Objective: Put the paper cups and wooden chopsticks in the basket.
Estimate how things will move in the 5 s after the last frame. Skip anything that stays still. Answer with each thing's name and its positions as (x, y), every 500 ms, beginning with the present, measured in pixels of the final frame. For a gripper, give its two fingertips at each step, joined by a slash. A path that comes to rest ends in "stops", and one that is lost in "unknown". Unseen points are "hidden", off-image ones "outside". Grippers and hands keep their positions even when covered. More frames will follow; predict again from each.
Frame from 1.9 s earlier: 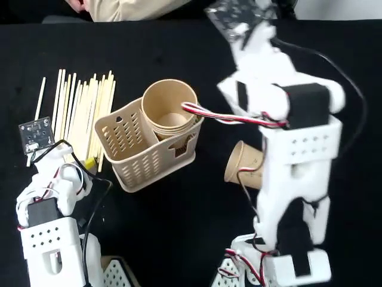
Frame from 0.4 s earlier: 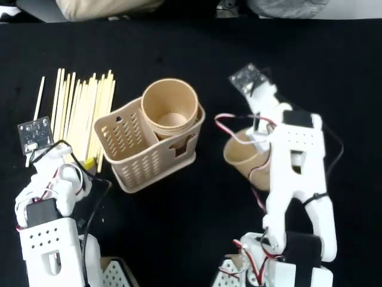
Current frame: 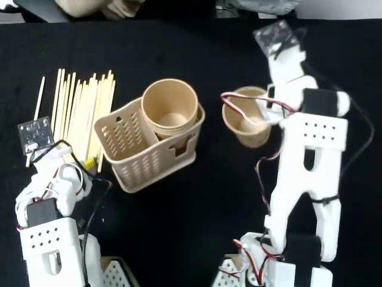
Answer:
brown paper cup: (248, 117) (209, 81) (164, 89) (162, 97) (169, 106) (171, 110) (177, 120) (174, 114) (170, 108) (172, 105) (185, 101)
stack of paper cups: (170, 112) (170, 112) (170, 112) (170, 112) (170, 112) (172, 115) (177, 124) (174, 119) (171, 114) (172, 111) (185, 107)
beige plastic basket: (150, 142) (150, 142) (150, 142) (150, 142) (150, 142) (151, 142) (154, 145) (152, 143) (150, 142) (152, 141) (164, 135)
left gripper: (67, 157)/(94, 159) (67, 157)/(94, 159) (67, 157)/(94, 159) (67, 157)/(94, 159) (67, 157)/(94, 159) (67, 157)/(94, 159) (67, 154)/(94, 156) (67, 142)/(98, 143) (67, 129)/(102, 130) (85, 121)/(119, 122) (112, 114)/(140, 118)
right gripper: (267, 104)/(274, 100) (230, 68)/(244, 62) (186, 68)/(194, 63) (174, 79)/(183, 74) (168, 91)/(178, 85) (171, 111)/(185, 100) (180, 124)/(202, 114) (223, 123)/(243, 117) (266, 123)/(284, 120) (271, 132)/(289, 131) (270, 136)/(287, 136)

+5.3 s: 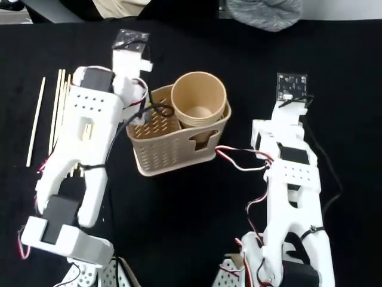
wooden chopstick: (87, 124) (87, 124) (87, 124) (79, 123) (72, 113) (66, 103) (60, 72) (56, 29) (122, 42) (141, 60) (139, 79)
wooden chopstick: (90, 129) (90, 129) (90, 129) (81, 126) (74, 116) (68, 106) (62, 76) (58, 34) (124, 48) (140, 71) (147, 83)
left gripper: (125, 104)/(153, 109) (67, 85)/(104, 85) (73, 118)/(103, 117) (76, 121)/(83, 121) (70, 111)/(76, 111) (64, 101)/(70, 101) (59, 74)/(66, 73) (54, 31)/(65, 28) (120, 44)/(132, 46) (137, 75)/(147, 77) (110, 85)/(125, 85)

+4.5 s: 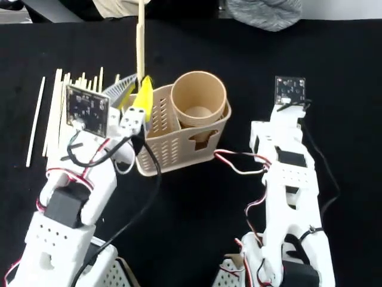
wooden chopstick: (141, 60) (139, 79) (138, 98) (136, 117) stops
wooden chopstick: (140, 71) (147, 83) (153, 94) (160, 106) stops
wooden chopstick: (66, 118) (66, 118) (66, 118) (66, 118) (56, 119) (51, 120) (47, 116) (41, 112) (80, 132) (101, 141) (105, 142)
bunch of wooden chopsticks: (56, 117) (56, 117) (56, 117) (56, 117) (47, 118) (45, 118) (45, 118) (45, 118) (45, 118) hidden (45, 118)
left gripper: (137, 75)/(147, 77) (110, 85)/(125, 85) (82, 96)/(104, 94) (55, 106)/(82, 103) (48, 123)/(65, 119) (47, 122)/(55, 120) (44, 117)/(50, 116) (41, 112)/(47, 111) (44, 122)/(63, 120) (62, 127)/(73, 127) (89, 132)/(108, 134)

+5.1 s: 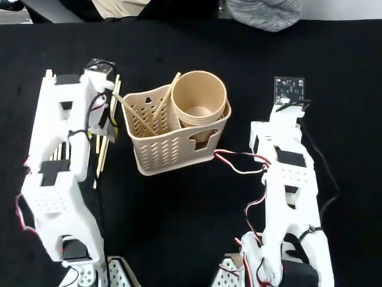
wooden chopstick: (137, 116) (138, 119) (138, 119) (139, 121) (140, 124) stops
wooden chopstick: (109, 118) (110, 120) (110, 120) (112, 121) (113, 123) (110, 123) (105, 123) (100, 109) (69, 89) (39, 63) (53, 46)
wooden chopstick: (110, 126) (112, 126) (112, 126) (114, 126) (114, 127) (111, 127) (107, 126) (100, 113) (70, 94) (41, 69) (59, 52)
wooden chopstick: (105, 142) (106, 142) (106, 142) (109, 138) (111, 137) (110, 134) (109, 132) stops
left gripper: (94, 133)/(116, 135) (106, 131)/(117, 133) (106, 131)/(117, 133) (109, 130)/(117, 131) (110, 129)/(116, 131) (107, 128)/(113, 130) (103, 127)/(109, 128) (97, 115)/(102, 115) (68, 99)/(74, 98) (44, 86)/(55, 84) (55, 55)/(69, 50)

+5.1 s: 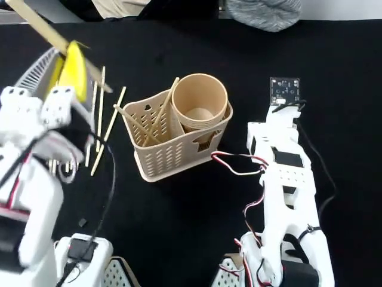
wooden chopstick: (58, 43) (113, 55) (139, 83) (164, 111) stops
wooden chopstick: (65, 50) (118, 66) (143, 87) (168, 109) stops
bunch of wooden chopsticks: hidden (45, 118) (45, 118) (45, 118) (45, 118) (45, 118) (44, 118) (42, 118) (37, 118) stops
left gripper: (58, 48)/(73, 42) (118, 75)/(130, 74) (126, 86)/(147, 88) (134, 97)/(165, 102) (84, 98)/(115, 99) (47, 106)/(76, 103) (37, 120)/(62, 115) (38, 127)/(59, 121) (43, 131)/(56, 126) (46, 131)/(56, 127) (49, 131)/(57, 128)

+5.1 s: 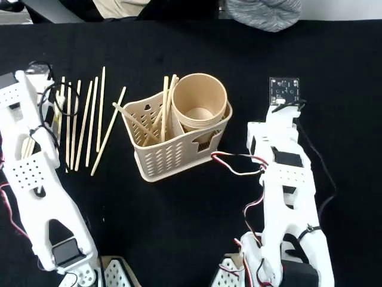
wooden chopstick: (60, 121) (53, 125) (51, 111) (52, 84) (68, 57) (128, 49) (130, 57) (148, 92) (160, 112) stops
wooden chopstick: (68, 127) (88, 124) (90, 126) (90, 126) (90, 126) (90, 126) hidden hidden hidden (90, 126) (90, 126)
left gripper: (50, 132)/(57, 129) (51, 127)/(57, 125) (50, 118)/(57, 117) (51, 91)/(61, 89) (69, 60)/(82, 56) (129, 55)/(140, 55) (130, 67)/(140, 66) (128, 77)/(149, 77) (92, 92)/(120, 90) (33, 109)/(62, 105) (30, 132)/(54, 124)

